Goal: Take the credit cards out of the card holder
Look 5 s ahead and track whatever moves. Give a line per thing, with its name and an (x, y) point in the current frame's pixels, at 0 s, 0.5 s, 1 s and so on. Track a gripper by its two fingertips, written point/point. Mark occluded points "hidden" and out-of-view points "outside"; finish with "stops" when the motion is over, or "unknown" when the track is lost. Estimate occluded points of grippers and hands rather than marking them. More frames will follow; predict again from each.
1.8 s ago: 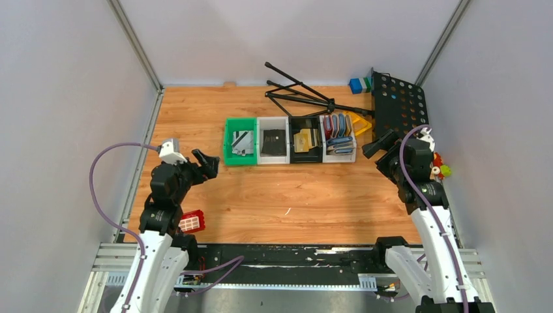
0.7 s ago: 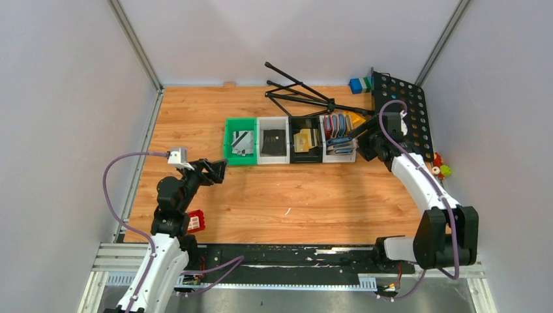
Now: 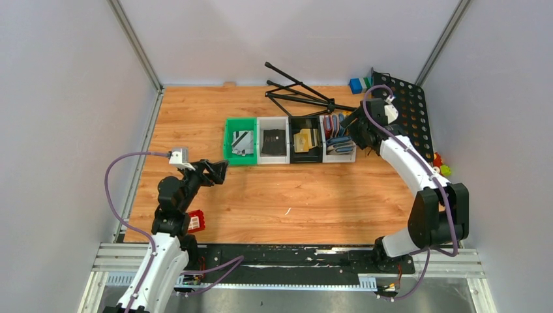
navy blue card holder: (340, 141) (340, 141) (340, 140) (340, 135) (322, 152) (303, 170) (290, 167) (283, 165) (281, 167) (272, 165) (258, 161)
robot's left gripper: (208, 161)/(227, 160) (209, 161)/(228, 161) (210, 162)/(228, 162) (210, 162)/(228, 162) (218, 160)/(235, 162) (252, 158)/(260, 163) (270, 150)/(272, 159) (276, 161)/(276, 167) (275, 162)/(275, 168) (273, 163)/(273, 163) (252, 157)/(253, 158)
robot's right gripper: (344, 124)/(354, 136) (345, 126)/(354, 138) (345, 133)/(348, 137) (349, 129)/(350, 131) (327, 142)/(329, 143) (311, 162)/(311, 161) (295, 155)/(295, 154) (288, 151)/(288, 149) (287, 155)/(287, 154) (281, 152)/(288, 142) (273, 160)/(287, 160)

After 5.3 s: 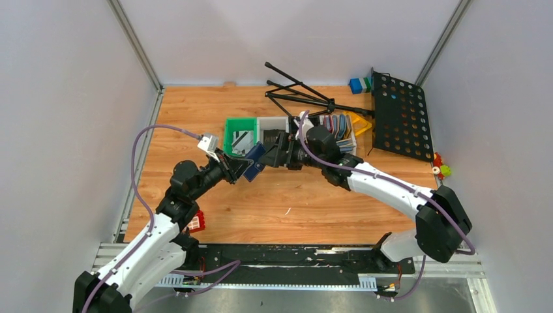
navy blue card holder: (254, 162) (252, 162) (252, 165) (253, 167) (257, 161) (258, 162) (259, 161) (261, 165) (268, 181) (276, 195) (278, 191)
robot's left gripper: (251, 159)/(252, 160) (250, 160)/(251, 161) (249, 160)/(250, 161) (245, 161)/(246, 162) (248, 157)/(250, 158) (252, 161)/(253, 161) (252, 160)/(252, 160) (253, 161)/(253, 161) (258, 186)/(270, 188) (255, 190)/(271, 196) (262, 185)/(273, 188)
robot's right gripper: (260, 159)/(275, 161) (256, 160)/(269, 163) (253, 163)/(264, 165) (283, 178)/(294, 180) (267, 169)/(282, 168) (259, 166)/(272, 166) (268, 174)/(275, 175) (272, 175)/(272, 175) (286, 186)/(286, 186) (295, 195)/(295, 195) (293, 194)/(293, 194)

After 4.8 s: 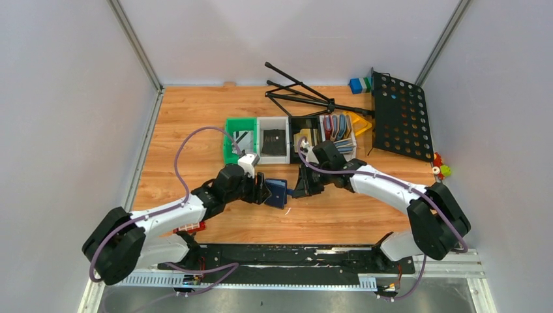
robot's left gripper: (260, 190)/(271, 193) (265, 183)/(282, 188) (273, 188)/(288, 197) (270, 184)/(280, 188) (268, 181)/(268, 181) (259, 196)/(259, 196) (257, 202)/(257, 202) (257, 202)/(257, 202) (256, 204)/(256, 204) (257, 204)/(258, 204) (254, 196)/(269, 200)
robot's right gripper: (294, 196)/(294, 196) (294, 194)/(294, 194) (293, 195)/(293, 195) (295, 193)/(295, 193) (298, 192)/(298, 192) (305, 192)/(305, 192) (295, 197)/(308, 197) (296, 199)/(303, 199) (290, 198)/(299, 198) (300, 198)/(305, 198) (301, 191)/(301, 191)

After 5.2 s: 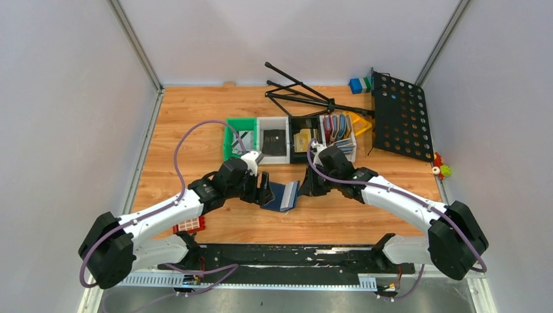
robot's left gripper: (259, 193)/(275, 197) (272, 197)/(287, 201) (277, 201)/(287, 204) (264, 194)/(270, 195) (262, 185)/(275, 187) (277, 194)/(289, 198) (275, 198)/(288, 202) (275, 199)/(290, 203) (279, 197)/(293, 201) (277, 202)/(289, 204) (277, 203)/(288, 203)

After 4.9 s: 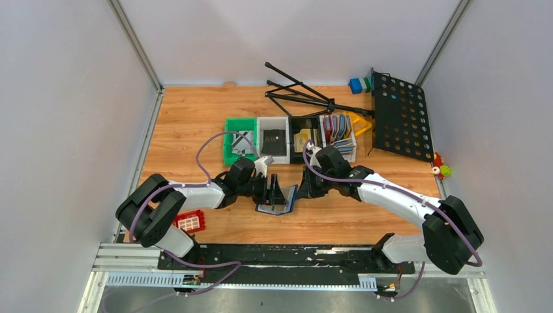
robot's left gripper: (277, 203)/(288, 204) (276, 201)/(287, 202) (277, 202)/(285, 203) (278, 202)/(285, 203) (273, 203)/(286, 205) (276, 203)/(287, 205) (275, 202)/(282, 204) (254, 197)/(263, 198) (260, 192)/(272, 196) (275, 197)/(288, 202) (277, 202)/(289, 206)

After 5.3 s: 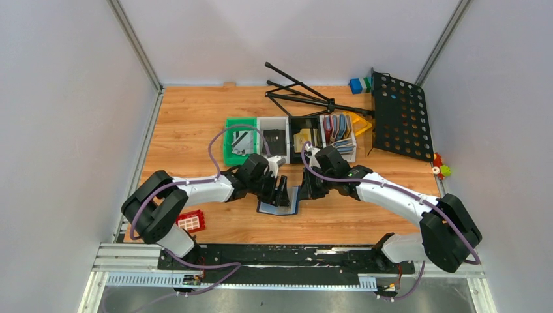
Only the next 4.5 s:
navy blue card holder: (278, 200) (278, 200) (277, 200) (278, 200) (284, 200) (286, 191) (288, 182) (289, 179) stops
robot's left gripper: (279, 202)/(291, 206) (276, 200)/(284, 202) (257, 196)/(269, 199) (254, 202)/(270, 204) (267, 204)/(272, 204) (273, 201)/(273, 201) (277, 186)/(277, 186) stops
robot's right gripper: (298, 197)/(298, 197) (298, 198)/(298, 198) (299, 197)/(299, 197) (299, 196)/(299, 196) (305, 205)/(305, 205) (303, 199)/(320, 198) (302, 194)/(315, 193) (313, 188)/(323, 190) (308, 186)/(316, 189) (307, 183)/(308, 183)

